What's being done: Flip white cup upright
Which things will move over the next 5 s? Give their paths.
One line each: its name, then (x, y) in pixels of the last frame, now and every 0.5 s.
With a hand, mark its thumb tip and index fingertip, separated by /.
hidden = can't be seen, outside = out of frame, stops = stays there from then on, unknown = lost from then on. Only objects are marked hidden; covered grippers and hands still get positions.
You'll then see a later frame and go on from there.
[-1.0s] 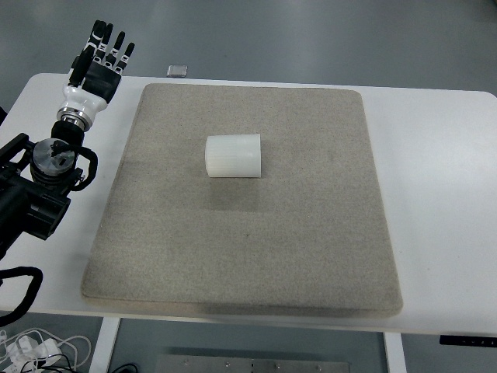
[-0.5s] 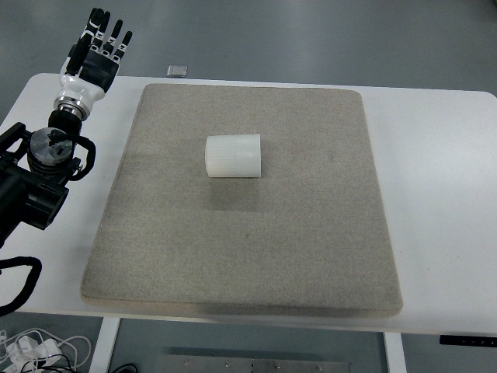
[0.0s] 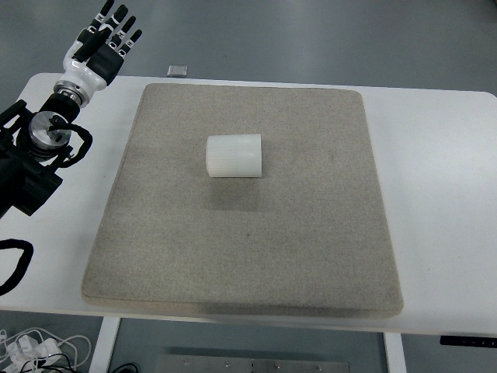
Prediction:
white cup: (233, 156) (233, 156) (233, 156) (233, 156) (233, 156) (232, 156) (230, 155) (228, 155) (241, 125) (232, 106) (217, 95)
black and white robot hand: (124, 8)/(111, 2) (180, 42)/(176, 10) (236, 77)/(240, 18) (221, 142)/(245, 89) (225, 167)/(255, 117) (231, 172)/(260, 126) (232, 173)/(261, 132) (234, 175)/(262, 138) (248, 140)/(265, 96) (235, 119)/(245, 68) (217, 109)/(220, 52)

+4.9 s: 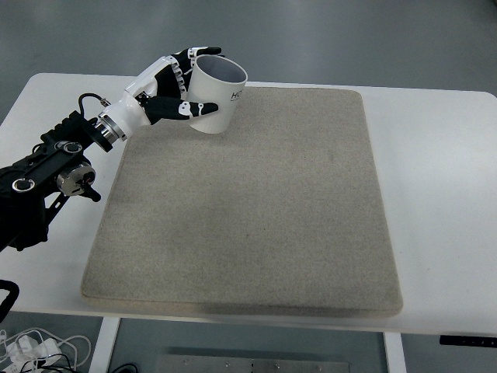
white cup: (217, 93) (218, 103) (219, 112) (220, 121) (220, 132) (213, 143) stops
black and white robot hand: (217, 107)/(220, 51) (218, 116)/(219, 61) (220, 125)/(218, 72) (222, 134)/(217, 83) (222, 142)/(215, 84) (216, 134)/(209, 74) (195, 80)/(178, 17) outside outside (127, 24)/(108, 15) (143, 31)/(130, 30)

